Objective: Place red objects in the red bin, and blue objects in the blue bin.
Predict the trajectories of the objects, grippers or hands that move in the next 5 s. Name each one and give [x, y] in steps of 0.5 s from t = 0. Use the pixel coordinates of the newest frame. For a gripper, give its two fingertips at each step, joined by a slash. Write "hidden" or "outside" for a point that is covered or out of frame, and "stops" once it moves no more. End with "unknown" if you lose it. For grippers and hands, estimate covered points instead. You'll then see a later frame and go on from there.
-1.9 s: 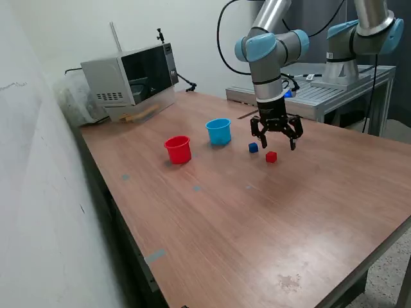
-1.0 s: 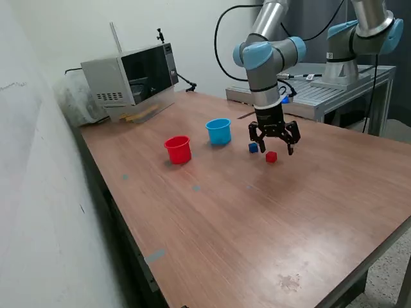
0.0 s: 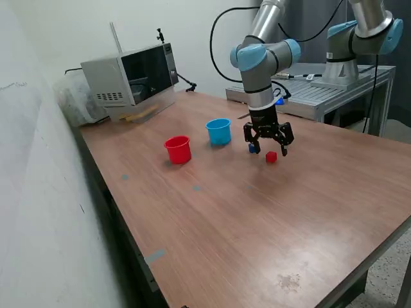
red cube: [272, 157] [272, 157] [272, 157] [272, 157] [273, 157] [270, 148] [242, 126] [202, 123] [182, 127] [178, 128] [177, 131]
gripper: [260, 152]/[285, 154] [260, 153]/[285, 155] [261, 154]/[286, 156] [274, 158]/[274, 158] [274, 158]/[274, 158] [271, 148]/[271, 148] [242, 127]/[242, 127] [202, 125]/[202, 125] [183, 128]/[183, 128] [177, 129]/[177, 129] [178, 133]/[178, 133]

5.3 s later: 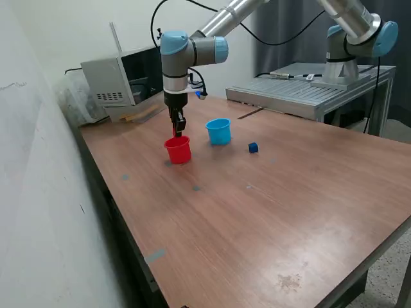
gripper: [178, 134]/[178, 134] [175, 125]/[181, 139] [182, 123]/[189, 137] [203, 111]/[213, 122] [227, 101]/[238, 111] [249, 109]/[264, 117] [256, 124]/[271, 133] [256, 136]/[270, 146] [249, 137]/[262, 148] stops

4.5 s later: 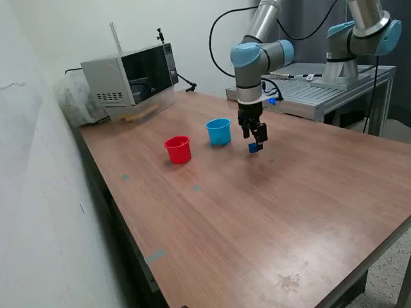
blue cube: [253, 148] [253, 148] [253, 148] [253, 148] [253, 148] [254, 148] [251, 140] [245, 124] [229, 117] [215, 113] [215, 115]
gripper: [248, 138]/[260, 149] [247, 138]/[259, 149] [247, 139]/[259, 150] [247, 140]/[259, 151] [251, 145]/[256, 149] [254, 148]/[254, 148] [254, 144]/[254, 144] [245, 125]/[245, 125] [225, 115]/[225, 115] [215, 114]/[215, 114] [215, 116]/[215, 116]

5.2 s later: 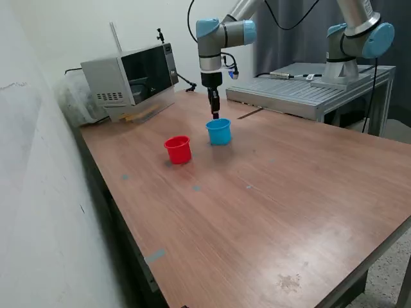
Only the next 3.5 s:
gripper: [215, 117]/[215, 117] [216, 107]/[219, 115] [228, 77]/[236, 83] [264, 40]/[282, 41] [296, 30]/[318, 31] [314, 20]/[336, 21] stops

